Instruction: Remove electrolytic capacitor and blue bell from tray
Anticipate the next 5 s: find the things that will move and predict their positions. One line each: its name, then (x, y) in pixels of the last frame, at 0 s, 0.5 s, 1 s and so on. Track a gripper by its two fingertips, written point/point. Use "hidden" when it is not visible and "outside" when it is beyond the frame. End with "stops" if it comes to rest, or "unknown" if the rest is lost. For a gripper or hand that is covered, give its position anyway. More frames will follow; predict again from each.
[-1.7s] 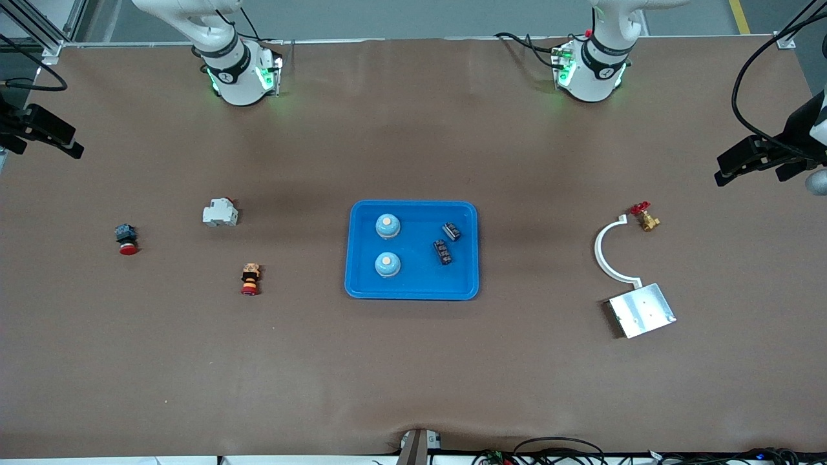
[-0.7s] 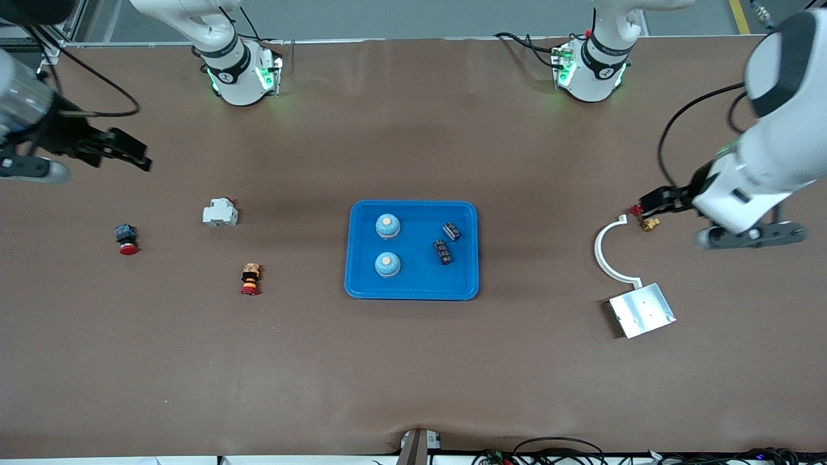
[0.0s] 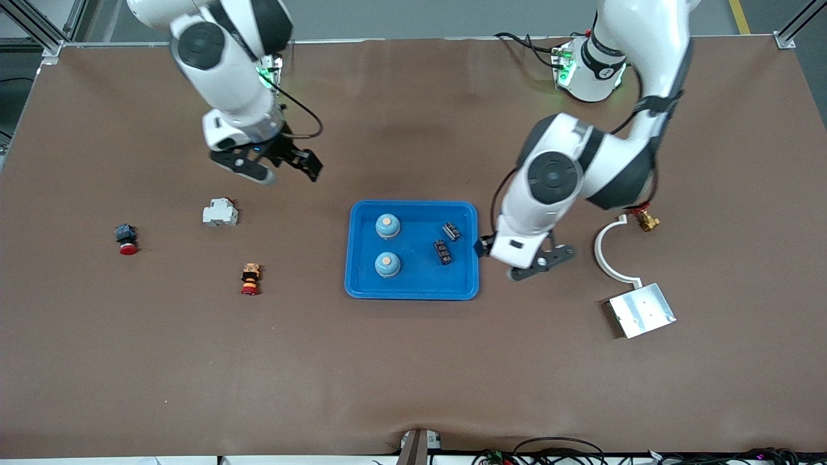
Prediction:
blue bell: (388, 226) (388, 226) (388, 226) (388, 226) (387, 227) (372, 225) (349, 220) (312, 214) (247, 207) (183, 200) (170, 202)
black capacitor with grey stripe: (451, 232) hidden hidden hidden hidden hidden hidden hidden hidden (619, 265) (618, 262)
robot's left gripper: (489, 253)/(525, 237) (456, 248)/(481, 230) (445, 244)/(464, 229) (446, 238)/(463, 224) (451, 242)/(461, 234) (508, 271)/(518, 262) (575, 287)/(585, 278) (614, 292)/(624, 284) (621, 284)/(632, 277) (620, 270)/(631, 263) (621, 257)/(631, 251)
robot's right gripper: (280, 165)/(313, 178) (330, 187)/(359, 204) (351, 212)/(378, 231) (369, 218)/(394, 236) (374, 219)/(399, 237) (382, 218)/(402, 232) (369, 208)/(389, 220) (292, 203)/(316, 211) (211, 192)/(236, 193) (171, 197)/(194, 193) (142, 203)/(165, 197)

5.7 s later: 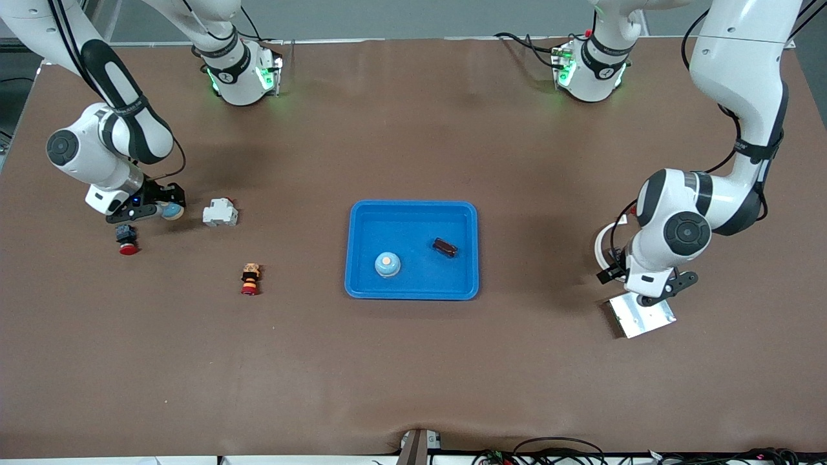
blue bell: (388, 265) (388, 265) (388, 265) (388, 265) (388, 265) (388, 265) (388, 265) (388, 265) (388, 265) (388, 265) (369, 259)
robot's left gripper: (608, 276)/(639, 259) (579, 282)/(608, 262) (564, 284)/(593, 263) (549, 287)/(578, 265) (561, 294)/(591, 272) (594, 293)/(628, 275) (619, 291)/(660, 277) (622, 278)/(665, 265) (537, 266)/(575, 250) (458, 261)/(485, 244) (441, 247)/(455, 232)
robot's right gripper: (160, 209)/(182, 204) (155, 209)/(185, 202) (168, 206)/(201, 203) (240, 188)/(273, 197) (315, 182)/(344, 197) (357, 208)/(383, 226) (369, 238)/(395, 259) (373, 248)/(397, 269) (374, 254)/(398, 275) (379, 260)/(395, 275) (363, 251)/(383, 266)

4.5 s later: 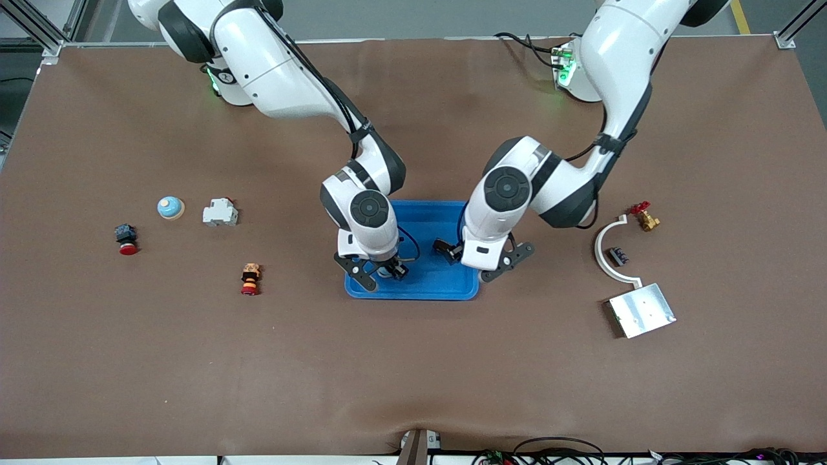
blue bell: (388, 265) (368, 259) (308, 249) (239, 242) (195, 239) (181, 251) (187, 255) stops
dark brown capacitor: (445, 248) hidden hidden hidden hidden hidden hidden hidden (637, 244) stops
robot's left gripper: (457, 260)/(483, 243) (440, 247)/(454, 232) (438, 247)/(448, 234) (444, 255)/(450, 246) (509, 263)/(517, 253) (577, 244)/(588, 236) (629, 229)/(640, 224) (629, 234)/(640, 230) (630, 240)/(641, 236) (628, 243)/(647, 237) (639, 249)/(674, 237)
robot's right gripper: (379, 260)/(395, 275) (361, 251)/(380, 266) (292, 251)/(316, 260) (223, 243)/(248, 244) (185, 243)/(208, 239) (167, 256)/(191, 250) (177, 262)/(199, 256) (181, 263)/(204, 257) (180, 262)/(211, 255) (178, 255)/(210, 247) (173, 239)/(207, 232)

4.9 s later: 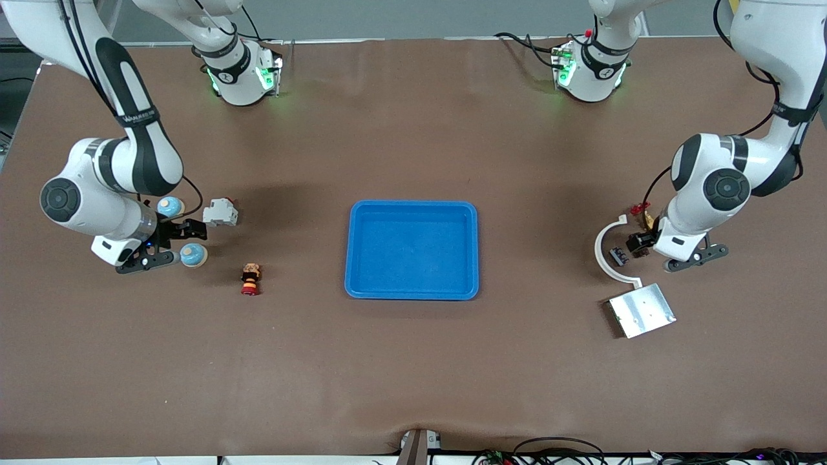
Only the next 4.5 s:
robot's left gripper: (636, 249)/(670, 237) (649, 246)/(690, 233) (696, 234)/(747, 222) (717, 217)/(776, 212) (712, 188)/(773, 184) (693, 152)/(751, 148) (698, 142)/(756, 139) (700, 141)/(759, 138) (703, 138)/(761, 135) (707, 135)/(767, 132)
robot's right gripper: (170, 244)/(204, 236) (169, 222)/(207, 219) (137, 197)/(178, 199) (65, 167)/(111, 166) (28, 156)/(80, 158) (26, 154)/(79, 158) (27, 146)/(81, 150) (39, 159)/(93, 163) (43, 166)/(96, 169) (40, 170)/(94, 173)

